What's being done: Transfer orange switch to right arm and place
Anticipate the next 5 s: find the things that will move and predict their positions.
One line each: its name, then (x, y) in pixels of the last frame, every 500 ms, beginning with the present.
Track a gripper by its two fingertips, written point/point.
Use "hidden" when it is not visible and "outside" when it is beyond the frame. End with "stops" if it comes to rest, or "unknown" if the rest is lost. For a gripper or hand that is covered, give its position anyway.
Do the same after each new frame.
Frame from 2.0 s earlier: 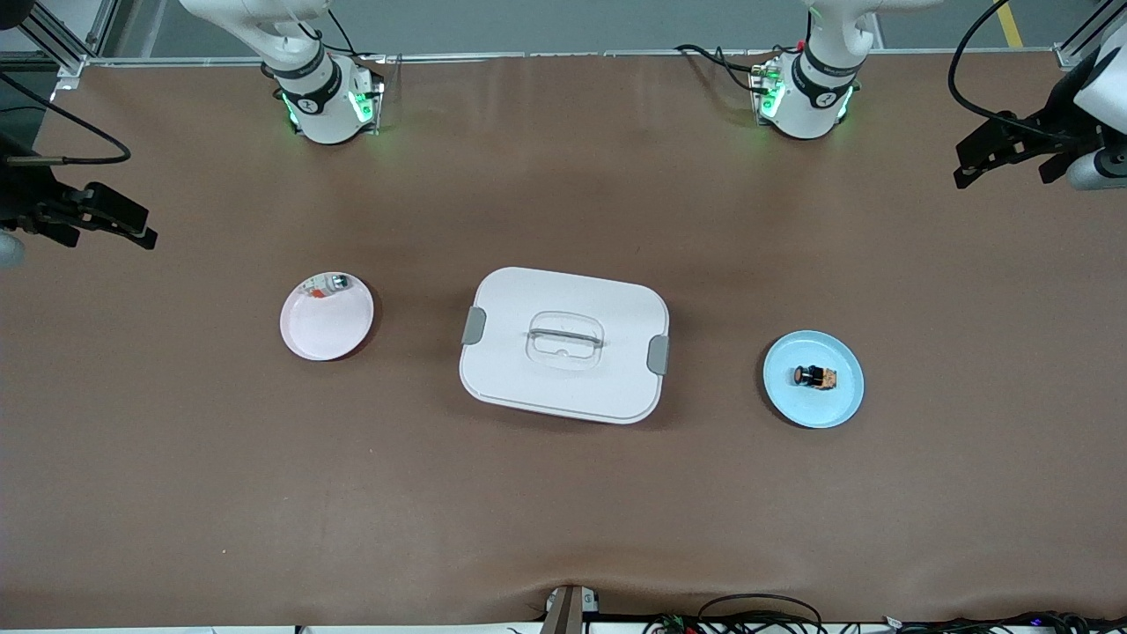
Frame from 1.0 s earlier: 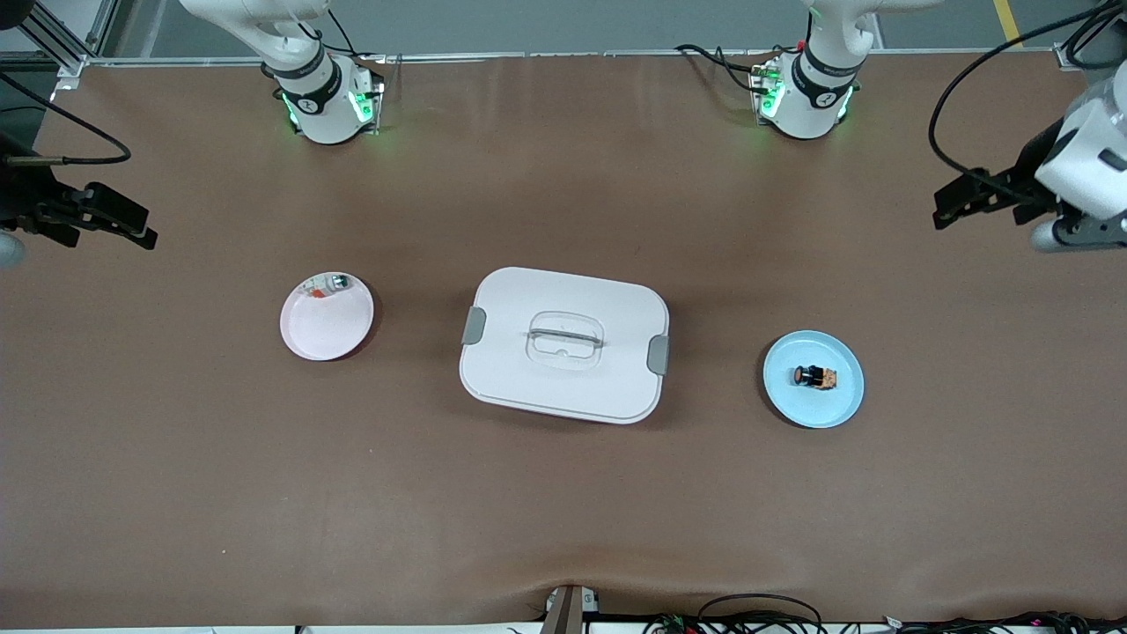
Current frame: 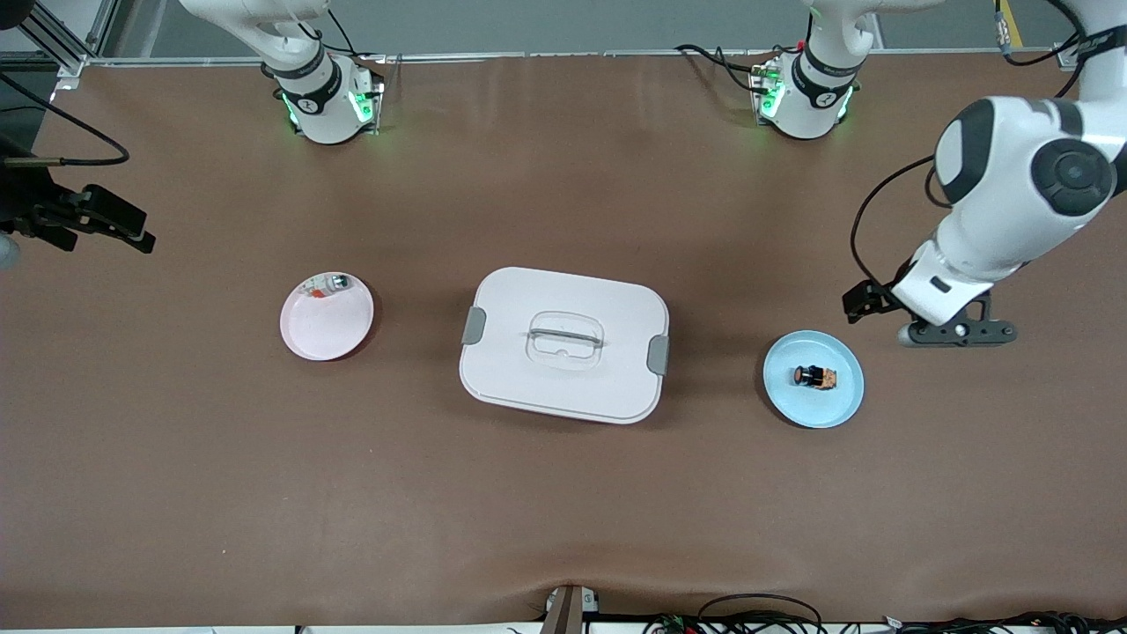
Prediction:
orange and black switch: (815, 377) (815, 377) (815, 377) (815, 377) (815, 377) (815, 377) (819, 367) (822, 357) (792, 342) (722, 321) (652, 299)
robot's left gripper: (854, 318)/(913, 317) (819, 347)/(874, 352) (805, 362)/(856, 373) (802, 367)/(850, 378) (795, 372)/(841, 383) (801, 375)/(840, 383) (802, 377)/(837, 384) (804, 368)/(842, 375) (808, 351)/(850, 352) (746, 337)/(786, 327) (653, 309)/(684, 285)
robot's right gripper: (77, 244)/(149, 246) (77, 244)/(149, 246) (77, 244)/(149, 246) (76, 244)/(148, 246) (77, 244)/(149, 246) (77, 244)/(149, 246) (77, 244)/(149, 246) (77, 244)/(149, 246) (77, 244)/(149, 246) (90, 253)/(160, 256) (126, 276)/(191, 280)

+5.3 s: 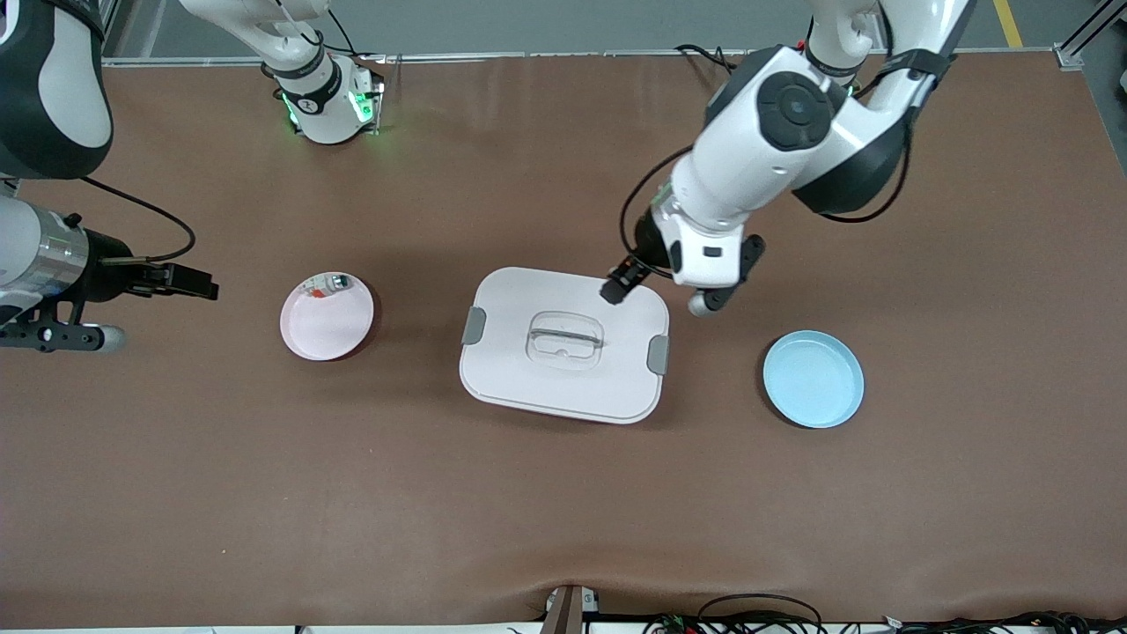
orange and black switch: (615, 287) (552, 258) (525, 243) (517, 238) (516, 238) (516, 238) (516, 238) (516, 238) (516, 238) (500, 253) (482, 268)
robot's left gripper: (604, 294)/(630, 264) (546, 269)/(565, 233) (519, 263)/(531, 222) (511, 261)/(521, 220) (513, 265)/(523, 223) (514, 265)/(523, 224) (515, 266)/(524, 225) (516, 267)/(525, 226) (517, 267)/(526, 226) (529, 280)/(547, 227) (596, 295)/(626, 245)
robot's right gripper: (155, 290)/(215, 292) (260, 302)/(297, 304) (369, 273)/(390, 273) (423, 258)/(446, 247) (465, 247)/(494, 234) (479, 242)/(508, 226) (511, 254)/(542, 240) (526, 256)/(541, 249) (529, 256)/(541, 250) (526, 261)/(539, 253) (480, 274)/(497, 262)

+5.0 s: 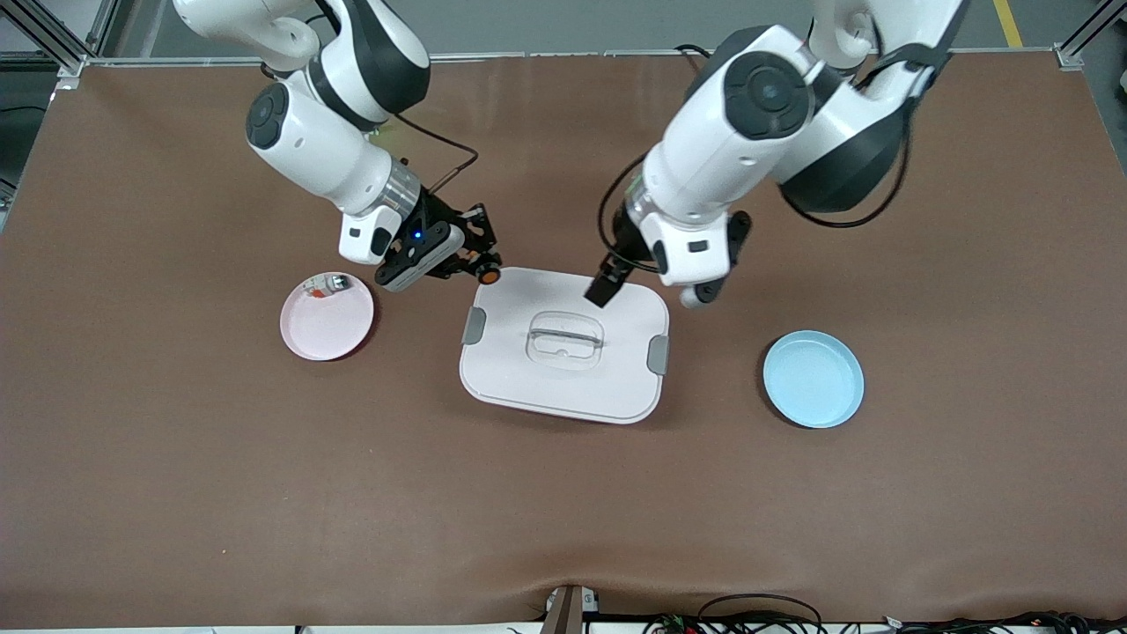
orange and black switch: (484, 268) (422, 282) (368, 298) (344, 308) (342, 310) (334, 313) (330, 316) stops
robot's left gripper: (592, 294)/(622, 244) (692, 302)/(742, 265) (825, 300)/(888, 277) (913, 283)/(982, 266) (939, 261)/(1013, 249) (931, 240)/(1009, 233) (944, 226)/(1022, 219) (936, 222)/(1015, 218) (930, 219)/(1008, 218) (934, 207)/(1012, 206) (940, 201)/(1019, 200)
robot's right gripper: (483, 274)/(500, 262) (406, 291)/(419, 275) (360, 309)/(368, 291) (338, 317)/(343, 300) (338, 322)/(343, 306) (328, 326)/(332, 311) (332, 327)/(335, 312) (320, 334)/(329, 306) (316, 343)/(328, 302) (299, 329)/(317, 284) (271, 296)/(310, 261)

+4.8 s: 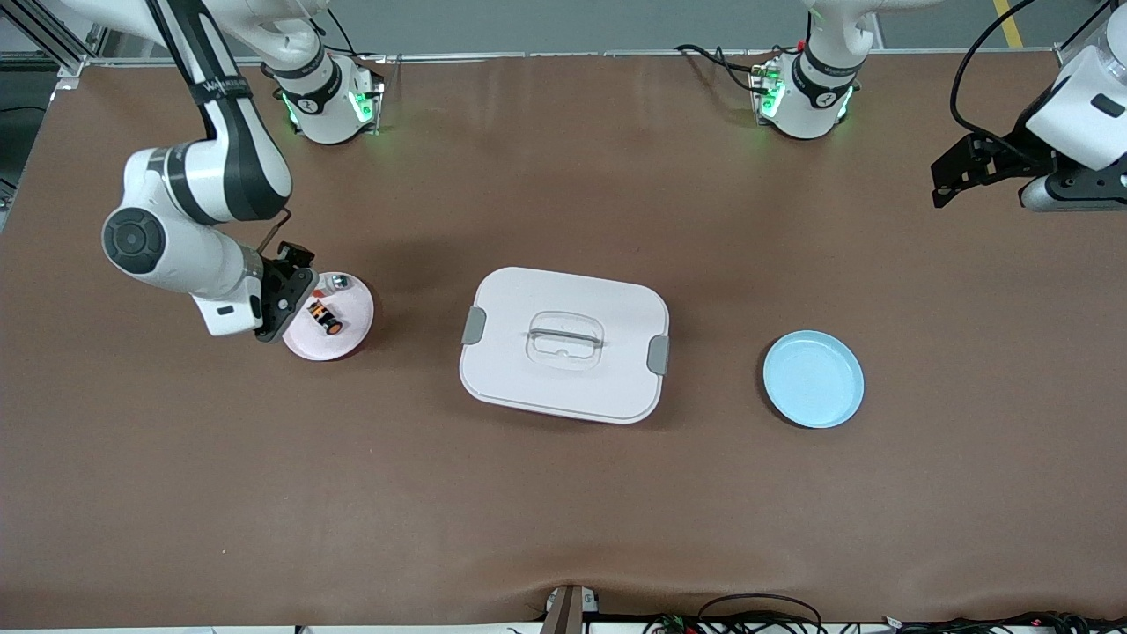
robot's right gripper: (281, 315)/(310, 273) (252, 274)/(302, 251) (196, 261)/(256, 246) (159, 245)/(226, 242) (111, 233)/(182, 239) (111, 237)/(184, 235) (78, 235)/(153, 228) stops

